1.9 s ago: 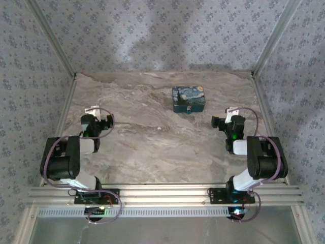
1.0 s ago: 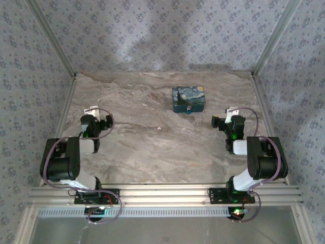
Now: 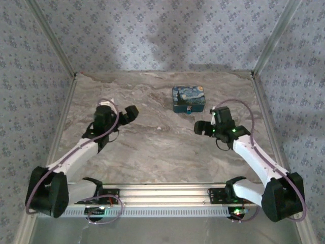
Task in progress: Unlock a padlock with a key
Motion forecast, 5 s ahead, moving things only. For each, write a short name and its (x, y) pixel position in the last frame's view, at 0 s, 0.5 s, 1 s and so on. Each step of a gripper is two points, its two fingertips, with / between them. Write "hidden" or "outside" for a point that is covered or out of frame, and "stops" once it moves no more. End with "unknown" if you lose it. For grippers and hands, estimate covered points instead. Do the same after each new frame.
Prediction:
robot's left gripper: (122, 112)/(134, 106) (137, 118)/(150, 112) (138, 117)/(150, 111) (138, 117)/(150, 111) (137, 117)/(150, 111) (147, 111)/(158, 107) (167, 109)/(173, 108) (172, 113)/(176, 112) (173, 111)/(174, 111) (169, 108)/(169, 108) (168, 107)/(168, 107)
robot's right gripper: (197, 126)/(214, 128) (194, 151)/(205, 152) (195, 152)/(200, 153) (195, 154)/(198, 154) (196, 152)/(196, 152) (188, 131)/(188, 131) (179, 118)/(179, 118) (177, 117)/(177, 117) (175, 118)/(175, 118) (178, 116)/(183, 117) (176, 112)/(181, 110)

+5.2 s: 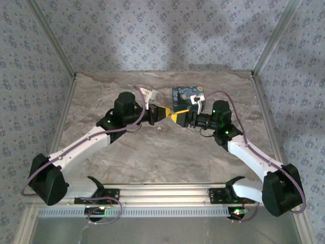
Starry Night tin box: (188, 99) (188, 99) (188, 99) (188, 99) (188, 99) (187, 100) (182, 103) (177, 106) (172, 109) (167, 112) (167, 112)
small blue padlock: (189, 110) (189, 110) (189, 110) (189, 110) (189, 110) (188, 110) (182, 114) (176, 117) (169, 120) (159, 121) (159, 121)
small metal key: (170, 115) (169, 114) (168, 114) (173, 116) (189, 116) hidden hidden hidden hidden hidden hidden
robot's left gripper: (169, 108)/(169, 108) (169, 108)/(169, 108) (169, 108)/(169, 108) (160, 99)/(168, 101) (158, 98)/(170, 95) (167, 102)/(178, 97) (169, 106)/(179, 101) (164, 109)/(172, 104) (146, 114)/(154, 109) (138, 113)/(148, 108) (141, 118)/(152, 117)
robot's right gripper: (172, 115)/(176, 113) (170, 115)/(171, 114) (170, 114)/(170, 114) (174, 115)/(174, 115) (196, 116)/(196, 116) (200, 120)/(200, 120) (200, 120)/(200, 120) (200, 121)/(201, 121) (200, 122)/(200, 122) (193, 124)/(193, 124) (180, 112)/(180, 112)

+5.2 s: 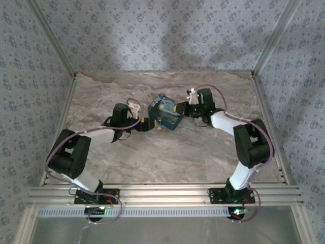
small blue padlock: (159, 121) (159, 121) (159, 121) hidden hidden hidden hidden hidden hidden (169, 126) (170, 126)
robot's left gripper: (146, 119)/(156, 120) (151, 121)/(160, 123) (155, 121)/(163, 123) (157, 119)/(164, 121) (159, 119)/(164, 121) (160, 119)/(165, 121) (161, 120)/(165, 122) (163, 121)/(165, 122) (163, 122)/(166, 121) (166, 125)/(168, 124) (168, 125)/(170, 124)
robot's right gripper: (174, 107)/(175, 107) (167, 104)/(167, 104) (166, 106)/(167, 106) (166, 107)/(166, 107) (166, 107)/(166, 107) (164, 107)/(165, 107) (164, 107)/(164, 107) (164, 108)/(165, 108) (174, 113)/(175, 113) (176, 136)/(177, 135) (177, 136)/(177, 136)

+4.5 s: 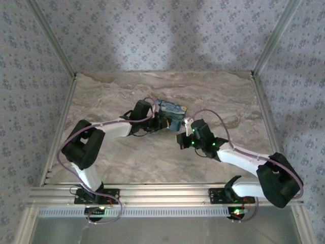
robot's right gripper: (176, 135)/(177, 135) (177, 136)/(177, 136) (176, 136)/(176, 136) (174, 132)/(174, 132) (174, 131)/(174, 131) (174, 130)/(174, 130) (175, 129)/(175, 129) (175, 128)/(175, 128) (179, 133)/(179, 133) (178, 133)/(178, 133) (175, 130)/(176, 130)

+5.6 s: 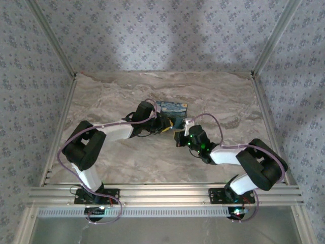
robot's right gripper: (175, 132)/(175, 132) (175, 131)/(175, 131) (175, 131)/(175, 131) (175, 130)/(175, 130) (175, 129)/(175, 129) (175, 128)/(175, 128) (174, 127)/(175, 127) (174, 127)/(174, 126) (174, 124)/(174, 124) (173, 123)/(174, 123) (174, 127)/(175, 127)

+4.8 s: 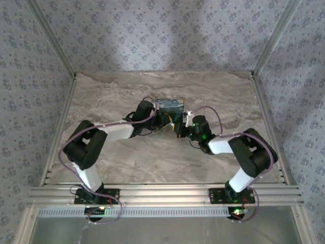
robot's left gripper: (169, 121)/(171, 119) (171, 128)/(174, 125) (165, 131)/(172, 125) (163, 130)/(167, 123) (167, 132)/(169, 126) (170, 130)/(172, 125) (172, 130)/(173, 125) (174, 128)/(174, 126) stops
robot's right gripper: (173, 124)/(174, 124) (175, 129)/(175, 129) (175, 130)/(176, 130) (175, 132)/(175, 132) (174, 132)/(174, 132) (174, 132)/(174, 132) (174, 131)/(174, 131) (175, 131)/(175, 131) (178, 128)/(181, 131) (180, 121)/(188, 118) (177, 138)/(181, 130)

